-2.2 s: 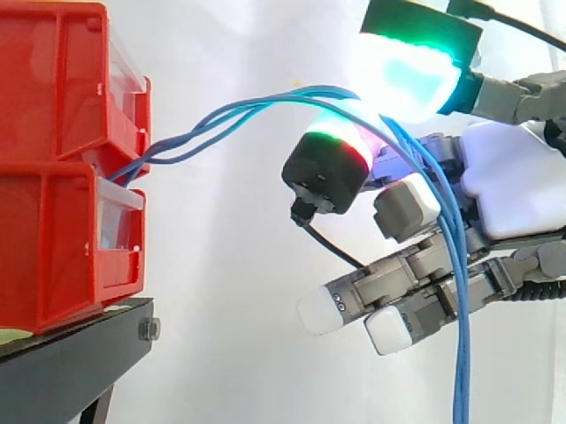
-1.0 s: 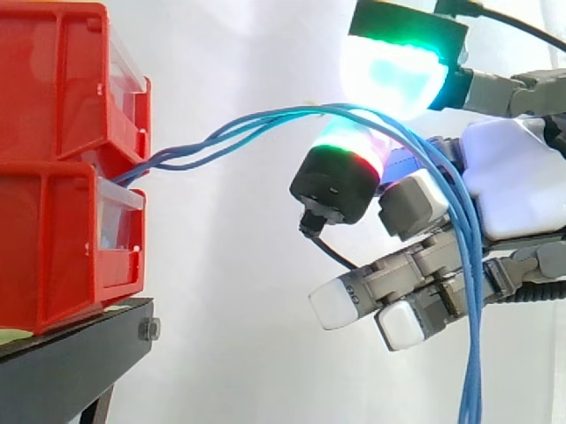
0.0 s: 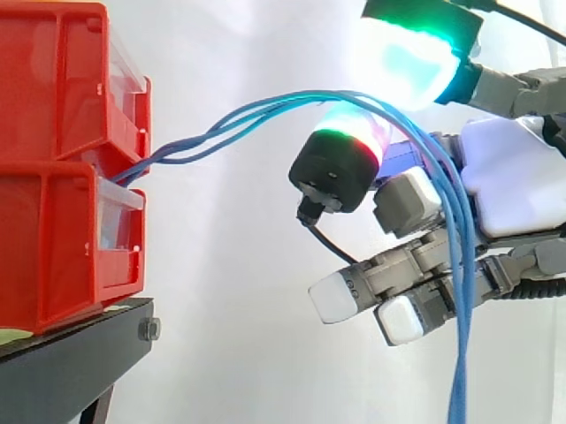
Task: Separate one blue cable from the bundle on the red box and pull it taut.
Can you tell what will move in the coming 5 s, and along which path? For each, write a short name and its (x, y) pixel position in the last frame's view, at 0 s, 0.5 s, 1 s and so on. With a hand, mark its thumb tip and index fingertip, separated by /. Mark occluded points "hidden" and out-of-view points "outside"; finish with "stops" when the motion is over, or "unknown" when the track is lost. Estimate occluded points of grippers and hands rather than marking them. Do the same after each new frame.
blue cable with orange tag: (391, 115) (387, 116) (384, 117) (383, 121) (382, 125) (380, 135) (373, 139) (364, 146) stops
blue cable: (384, 116) (378, 120) (371, 124) (370, 130) (368, 136) (364, 150) (358, 155) (350, 159) (351, 160) stops
blue cable: (391, 118) (386, 120) (380, 121) (380, 124) (380, 127) (378, 137) (371, 140) (361, 146) stops
five-fingered robot hand: (364, 79)/(348, 106) (362, 83)/(344, 108) (360, 87)/(339, 110) (354, 79)/(335, 113) (348, 72)/(331, 116) (347, 90)/(325, 129) (356, 97)/(320, 132) (377, 146)/(314, 134) (368, 140)/(315, 136) (360, 135)/(317, 138) (352, 129)/(318, 140)

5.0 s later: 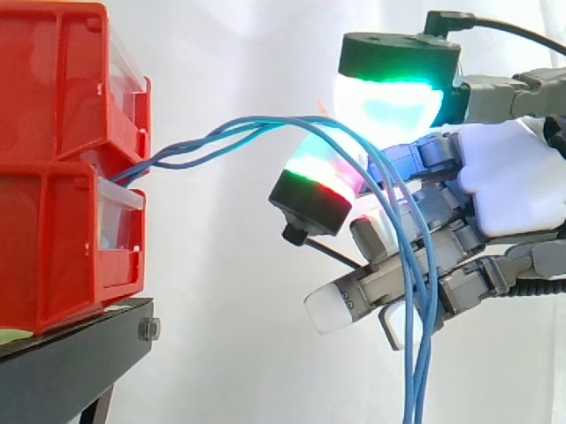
blue cable with orange tag: (366, 148) (364, 159) (366, 161) (366, 161) (370, 163) (373, 175) (382, 176) (401, 160) (419, 143) (409, 149) (379, 170)
blue cable: (354, 163) (352, 179) (355, 183) (355, 182) (357, 182) (361, 197) (371, 201) (390, 187) (408, 173) (396, 175) (365, 188)
blue cable: (363, 149) (362, 162) (363, 163) (363, 163) (366, 165) (370, 177) (379, 178) (397, 161) (414, 144) (361, 172) (261, 230)
five-fingered robot hand: (352, 129)/(318, 140) (343, 141)/(315, 152) (350, 143)/(317, 154) (350, 141)/(317, 152) (351, 145)/(317, 153) (357, 160)/(328, 169) (371, 164)/(343, 173) (396, 149)/(366, 159) (421, 135)/(389, 144) (442, 144)/(410, 154) (460, 170)/(429, 178)

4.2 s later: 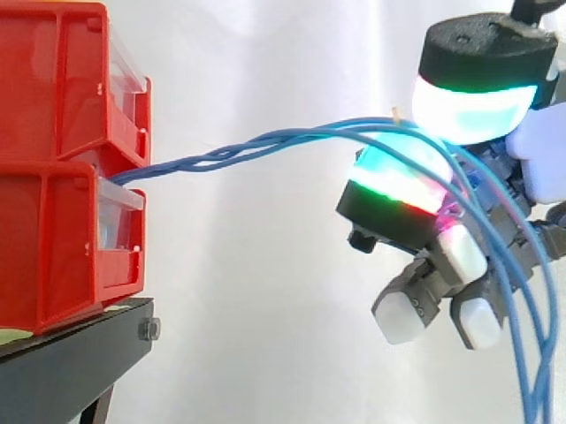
blue cable with orange tag: (426, 137) (397, 157) (367, 178) (349, 180) (349, 155) (347, 169) (346, 183) (348, 169) (349, 158) stops
blue cable: (416, 167) (384, 180) (352, 193) (335, 195) (343, 179) (348, 184) (349, 192) (349, 187) stops
blue cable: (421, 137) (321, 195) (221, 253) (158, 287) (151, 284) (154, 285) (157, 286) (151, 286) (146, 285) stops
five-fingered robot hand: (432, 129)/(398, 139) (449, 155)/(417, 163) (467, 181)/(437, 188) (472, 183)/(446, 189) (458, 150)/(439, 152) (469, 166)/(451, 170) (479, 185)/(459, 191) (469, 171)/(447, 174) (462, 159)/(439, 161) stops

